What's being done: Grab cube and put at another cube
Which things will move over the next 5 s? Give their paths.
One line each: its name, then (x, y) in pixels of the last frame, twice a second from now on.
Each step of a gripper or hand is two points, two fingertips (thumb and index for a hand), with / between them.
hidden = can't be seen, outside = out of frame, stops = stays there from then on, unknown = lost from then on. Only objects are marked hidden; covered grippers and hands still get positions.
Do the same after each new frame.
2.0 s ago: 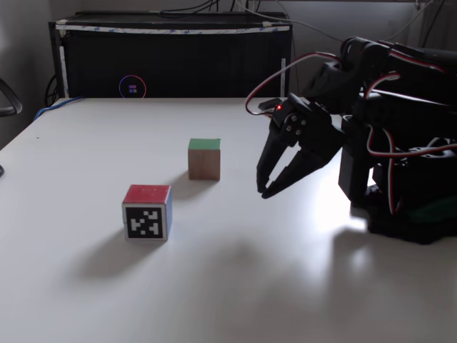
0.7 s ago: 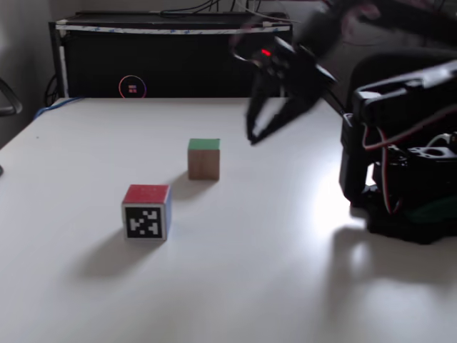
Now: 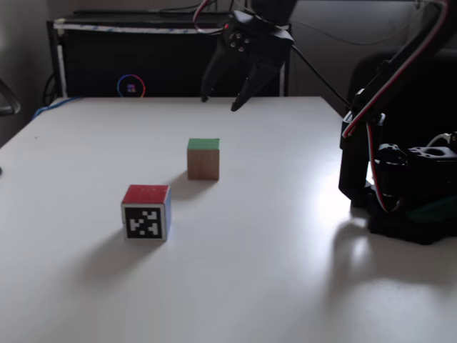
wooden cube with green top: (204, 159) (204, 159) (204, 159) (204, 159) (204, 159) (205, 159) (203, 147) (194, 130) (178, 133) (159, 151) (151, 163)
gripper: (231, 113)/(209, 106) (234, 120)/(194, 116) (229, 133)/(174, 132) (226, 151)/(180, 154) (224, 164)/(182, 167) (222, 167)/(191, 169) (220, 163)/(193, 165) (211, 131)/(179, 126) (199, 143)/(161, 138) (179, 167)/(141, 166) (170, 174)/(132, 172)

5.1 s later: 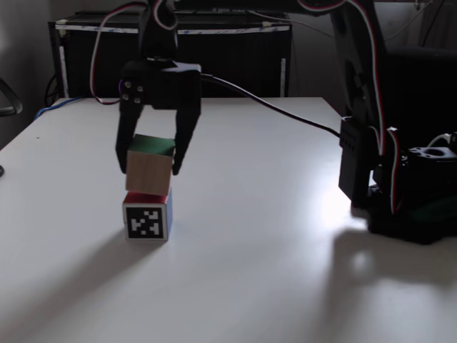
wooden cube with green top: (150, 164) (148, 174) (148, 174) (148, 174) (148, 174) (148, 174) (148, 174) (151, 172) (181, 169) (205, 167) (205, 167)
human hand: outside outside outside outside outside outside outside (154, 164)/(124, 180) (173, 157)/(142, 175) (202, 132)/(174, 148) (273, 39)/(258, 35)
gripper: (170, 176)/(133, 175) (172, 178)/(125, 179) (197, 131)/(134, 124) (257, 137)/(256, 136) (263, 191)/(263, 191) stops

